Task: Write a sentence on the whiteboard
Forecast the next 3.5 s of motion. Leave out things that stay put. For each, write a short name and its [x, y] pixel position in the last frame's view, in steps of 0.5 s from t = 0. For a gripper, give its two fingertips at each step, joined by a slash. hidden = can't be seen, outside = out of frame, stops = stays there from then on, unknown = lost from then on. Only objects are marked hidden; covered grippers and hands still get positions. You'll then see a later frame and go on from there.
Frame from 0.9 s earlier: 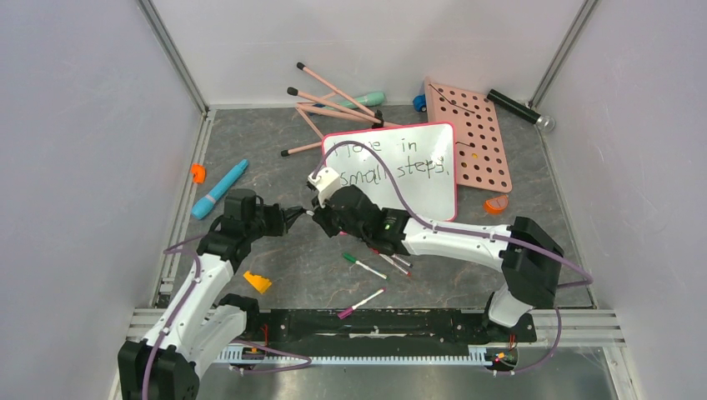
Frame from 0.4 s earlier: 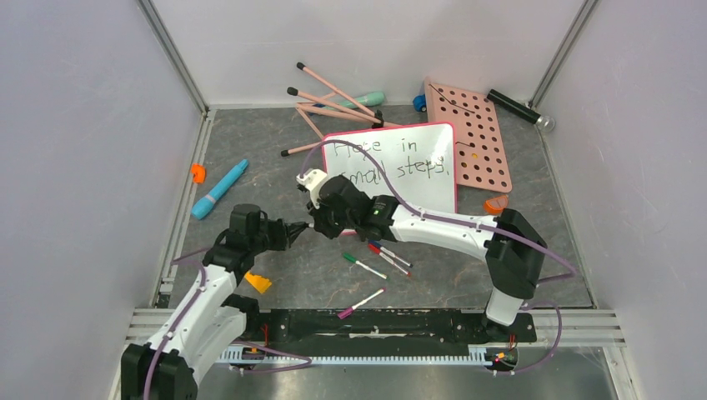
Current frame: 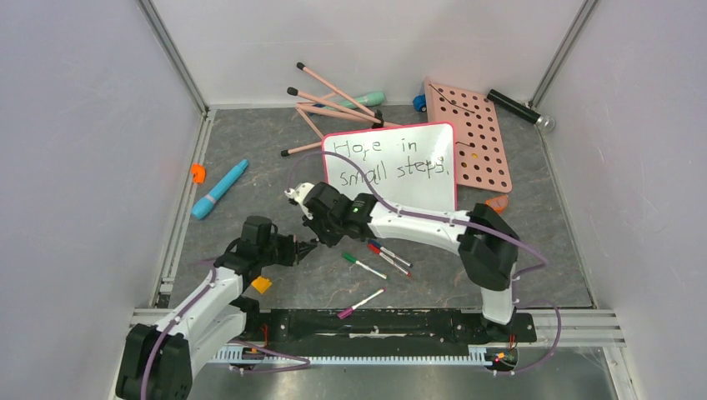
black-capped white marker: [330, 233] [329, 233] [337, 266] stops
robot's left gripper: [314, 245]/[314, 245] [309, 251]/[309, 251] [281, 233]/[286, 226] [267, 218]/[292, 208] [256, 208]/[285, 203] [250, 209]/[279, 207] [246, 195]/[273, 192] [250, 188]/[278, 186]
robot's right gripper: [323, 238]/[324, 237] [319, 239]/[320, 238] [326, 246]/[342, 228] [394, 213]/[418, 203] [463, 210]/[492, 212] [487, 209]/[518, 216] [478, 197]/[508, 200] [475, 196]/[505, 198]

